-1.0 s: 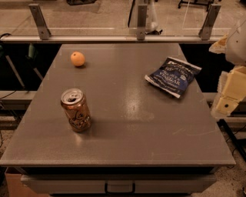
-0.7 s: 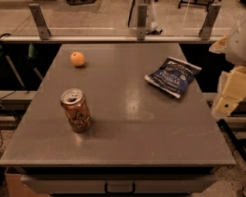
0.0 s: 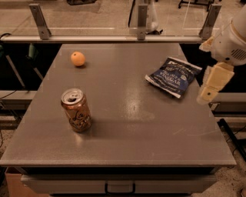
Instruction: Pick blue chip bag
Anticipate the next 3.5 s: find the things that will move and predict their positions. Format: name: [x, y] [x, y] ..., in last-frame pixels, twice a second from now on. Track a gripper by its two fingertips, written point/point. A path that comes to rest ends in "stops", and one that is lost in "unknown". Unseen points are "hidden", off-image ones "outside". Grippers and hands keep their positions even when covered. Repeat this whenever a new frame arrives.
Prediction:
blue chip bag: [173, 77] [173, 77] [173, 77] [173, 78] [171, 78] [161, 75] [148, 67] [140, 59]
robot gripper with tan fingers: [201, 102]/[200, 48] [182, 91]/[189, 47] [171, 86]/[182, 51] [166, 84]/[175, 62] [166, 80]/[170, 67] [157, 72]/[159, 68] [146, 63]/[147, 59] [138, 54]/[140, 51]

